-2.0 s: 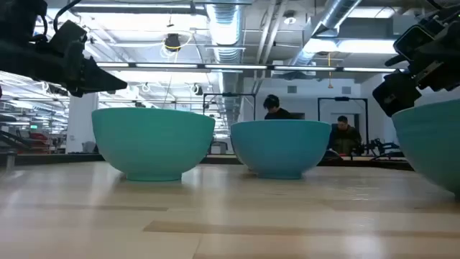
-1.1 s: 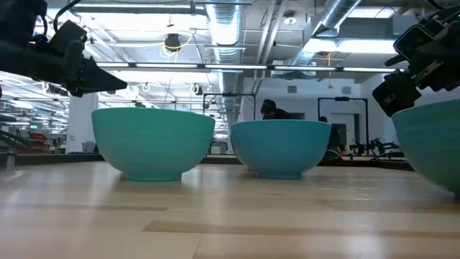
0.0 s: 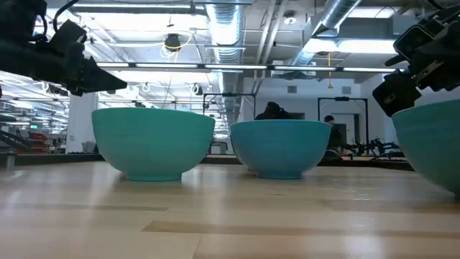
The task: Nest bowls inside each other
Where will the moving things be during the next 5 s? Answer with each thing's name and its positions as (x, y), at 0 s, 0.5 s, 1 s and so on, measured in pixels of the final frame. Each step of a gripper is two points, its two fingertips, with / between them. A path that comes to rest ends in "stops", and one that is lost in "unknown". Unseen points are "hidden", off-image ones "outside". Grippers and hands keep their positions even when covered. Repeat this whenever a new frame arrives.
robot's left gripper: (126, 84)/(126, 84) (128, 77)/(128, 77) (126, 70)/(126, 70) (129, 59)/(129, 59) (129, 57)/(129, 57) (129, 52)/(129, 52) (129, 57)/(129, 57) (129, 67)/(129, 67) stops
robot's right gripper: (418, 52)/(386, 79) (419, 52)/(387, 79) (394, 54)/(366, 70) (355, 16)/(345, 42) (351, 25)/(344, 51) (345, 63)/(352, 81) (426, 59)/(429, 73) outside outside outside/(457, 93) outside

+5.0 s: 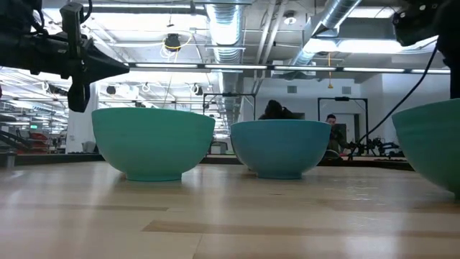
blue bowl: (280, 148) (280, 148) (280, 148) (280, 148) (261, 148) (255, 148) (252, 148) stops
green bowl: (459, 147) (456, 148) (456, 148) (427, 148) (368, 108) (340, 95) (315, 91) (291, 91) (267, 91) (247, 106) (249, 124)
robot's left gripper: (129, 68)/(129, 68) (129, 68)/(129, 68) (129, 69)/(129, 69) (129, 70)/(129, 70) (129, 70)/(129, 70) (127, 81)/(127, 81) (127, 82)/(127, 82) (128, 80)/(128, 80) (128, 77)/(128, 77) stops
robot's right gripper: outside outside outside (448, 142)/(448, 142) (370, 109)/(370, 109) (357, 106)/(357, 106) (334, 101)/(334, 101) (330, 95)/(330, 95) (284, 101)/(284, 101) (263, 108)/(264, 108) (266, 111)/(268, 112)

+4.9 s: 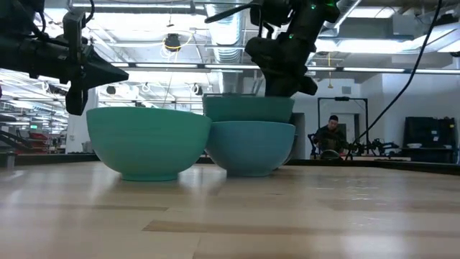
green bowl: (248, 122) (253, 135) (251, 133) (255, 135) stops
robot's right gripper: (266, 111)/(268, 112) (273, 126)/(281, 130) (264, 125)/(275, 128) (256, 87)/(265, 91) (278, 109)/(290, 109) (275, 127)/(286, 129) (276, 141)/(285, 141) (279, 141)/(284, 141) (279, 141)/(282, 141) (280, 155)/(284, 155) (278, 146)/(281, 147)

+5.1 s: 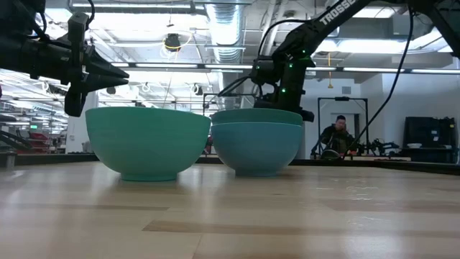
blue bowl: (257, 148) (257, 148) (257, 148) (257, 148) (257, 148) (256, 148) (254, 148) (252, 148) (249, 148) (245, 148) (241, 148)
green bowl: (257, 135) (257, 135) (256, 133) (256, 133) (256, 133) (256, 132) (254, 133) (252, 134) (249, 134) (244, 134) (241, 135)
dark grey bowl: hidden hidden (262, 116) (258, 106) (255, 96) (252, 90) (252, 101) (252, 112) (249, 118) (245, 123) (241, 126)
robot's left gripper: (128, 80)/(129, 76) (128, 80)/(129, 76) (128, 81)/(129, 77) (127, 83)/(128, 80) (128, 83)/(128, 79) (128, 83)/(128, 79) (128, 83)/(128, 79) (127, 84)/(128, 80) (127, 86)/(128, 83) stops
robot's right gripper: (278, 146)/(280, 147) (275, 132)/(275, 132) (276, 108)/(276, 108) (270, 83)/(270, 83) (274, 99)/(274, 100) (273, 101)/(275, 102) (267, 100)/(278, 108) (266, 109)/(268, 111) (260, 115)/(262, 116) (254, 112)/(259, 115) (254, 105)/(261, 107)

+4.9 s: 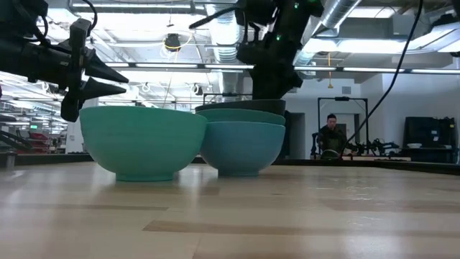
robot's left gripper: (126, 89)/(128, 81) (126, 90)/(128, 81) (117, 99)/(120, 92) (116, 100)/(116, 98) (136, 110)/(133, 111) (121, 119)/(117, 119) (120, 129)/(116, 129) (130, 138)/(126, 138) (137, 139)/(134, 140) (137, 123)/(136, 123) (165, 76)/(165, 76)
robot's right gripper: (255, 110)/(263, 112) (233, 73)/(237, 76) (213, 81)/(217, 84) (222, 87)/(225, 89) (230, 90)/(234, 91) (235, 92)/(239, 94) (234, 92)/(238, 93) (236, 93)/(240, 94) (237, 93)/(241, 94) (250, 98)/(253, 99) (265, 111)/(268, 110)

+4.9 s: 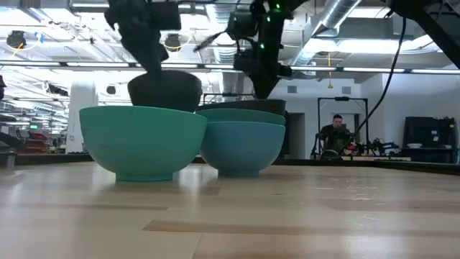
dark grey bowl: (165, 96) (194, 74) (216, 63) (229, 69) (239, 74) (240, 88) (239, 97) stops
robot's left gripper: (163, 81)/(163, 81) (189, 61)/(189, 61) (216, 42)/(216, 42) (242, 40)/(242, 40) (250, 48)/(250, 48) (250, 78)/(251, 78) (248, 75)/(252, 69) (208, 31)/(208, 31) (171, 71)/(171, 70) (140, 99)/(137, 98) (145, 111)/(143, 108)
robot's right gripper: (259, 104)/(262, 103) (278, 129)/(281, 128) (301, 147)/(304, 147) (301, 150)/(304, 149) (299, 149)/(302, 149) (300, 149)/(303, 149) (300, 149)/(303, 149) (294, 143)/(296, 144) (287, 86)/(290, 87) (284, 89)/(289, 91) (282, 88)/(290, 91)

